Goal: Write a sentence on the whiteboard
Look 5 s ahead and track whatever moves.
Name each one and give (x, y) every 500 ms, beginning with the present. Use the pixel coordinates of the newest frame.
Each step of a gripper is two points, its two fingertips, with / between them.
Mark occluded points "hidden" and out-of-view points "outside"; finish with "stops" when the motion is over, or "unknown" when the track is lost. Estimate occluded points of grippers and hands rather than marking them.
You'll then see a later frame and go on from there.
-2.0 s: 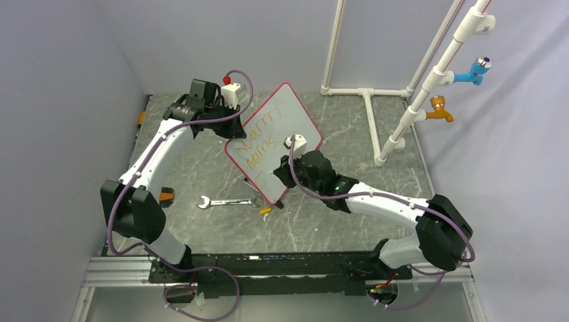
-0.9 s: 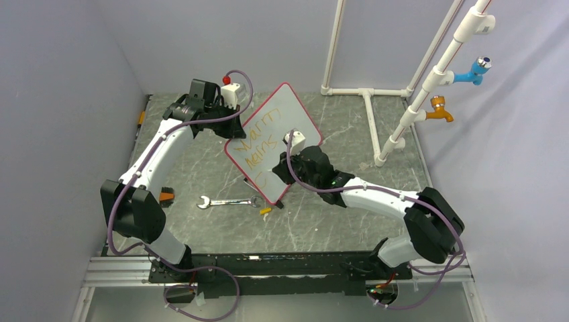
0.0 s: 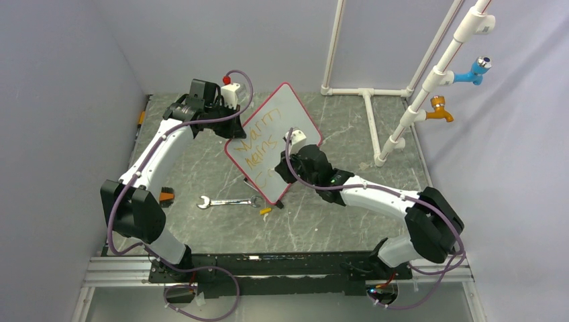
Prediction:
white marker pen: (281, 170) (283, 168) (284, 166) (284, 165) (286, 168) (285, 160) (289, 158) (293, 160) (296, 154) stops
robot's right gripper: (276, 168)/(278, 167) (276, 167)/(278, 165) (279, 164)/(281, 163) (279, 162)/(281, 161) (281, 166)/(284, 165) (280, 157)/(282, 156) (284, 156)/(286, 155) (287, 162)/(289, 161) (291, 151)/(293, 150) stops

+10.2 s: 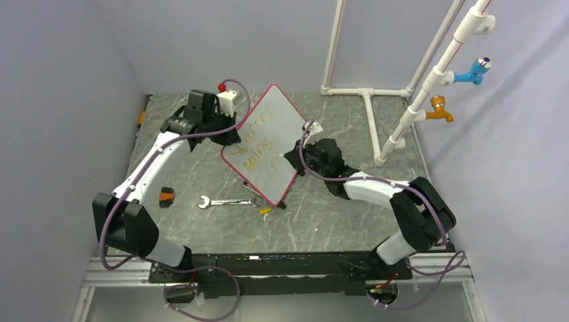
white marker pen: (290, 157) (291, 158) (289, 154) (289, 148) (291, 148) (292, 149) (293, 146) (293, 141) stops
robot's right gripper: (285, 155)/(287, 154) (286, 157)/(288, 156) (284, 153)/(286, 152) (283, 145)/(285, 145) (286, 148)/(288, 147) (289, 150)/(291, 150) (291, 140)/(293, 139) stops

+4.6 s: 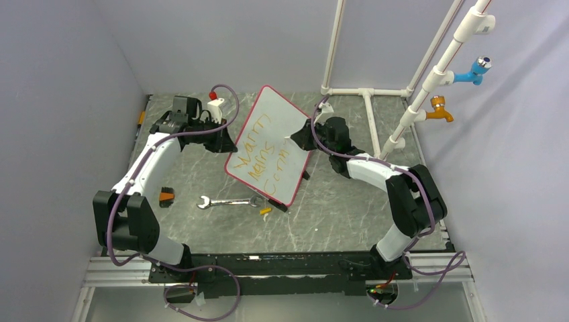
white marker pen: (296, 137) (296, 142) (299, 146) (301, 137) (303, 132) (301, 134) (302, 137) (305, 136) (307, 133) (306, 132) (304, 129)
robot's right gripper: (291, 136)/(293, 136) (290, 140)/(291, 139) (294, 145)/(296, 145) (299, 141)/(302, 141) (299, 127)/(302, 127) (297, 132)/(299, 132) (298, 140)/(300, 140) (300, 135)/(302, 135) (303, 130)/(305, 130) stops

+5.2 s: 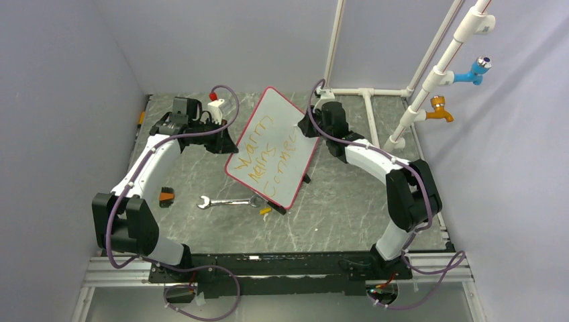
white marker pen: (304, 125) (304, 123) (304, 125) (303, 128) (306, 130) (312, 133) (321, 135) (331, 143) (330, 147) (332, 151) (332, 155)
robot's right gripper: (299, 124)/(301, 124) (300, 122)/(302, 122) (298, 122)/(300, 122) (298, 127)/(300, 127) (303, 134)/(305, 134) (304, 128)/(306, 128) (317, 132)/(319, 132) (328, 142)/(330, 143) (328, 147)/(330, 148) (328, 151)/(330, 151) (326, 154)/(328, 154)

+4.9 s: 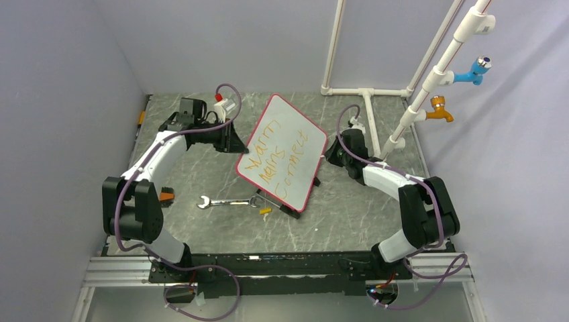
red-framed whiteboard: (283, 153) (284, 153) (285, 149) (285, 143) (286, 137) (285, 139) (284, 145) (282, 151) (281, 156) (283, 161) (289, 165)
white marker pen: (332, 155) (332, 156) (333, 153) (337, 149) (340, 144) (342, 143) (345, 143) (347, 143) (349, 144) stops
robot's left gripper: (248, 150)/(249, 150) (250, 149)/(252, 150) (256, 155)/(257, 155) (257, 155)/(257, 155) (261, 138)/(261, 138) (259, 131)/(259, 131) (259, 138)/(259, 138) (258, 143)/(258, 143) (259, 154)/(259, 154) (255, 152)/(255, 152) (259, 158)/(259, 158)
robot's right gripper: (326, 154)/(328, 154) (326, 155)/(328, 156) (326, 152)/(328, 153) (330, 152)/(332, 153) (336, 141)/(338, 142) (337, 144)/(339, 145) (343, 141)/(345, 142) (344, 142)/(346, 142) (345, 142)/(347, 143) stops

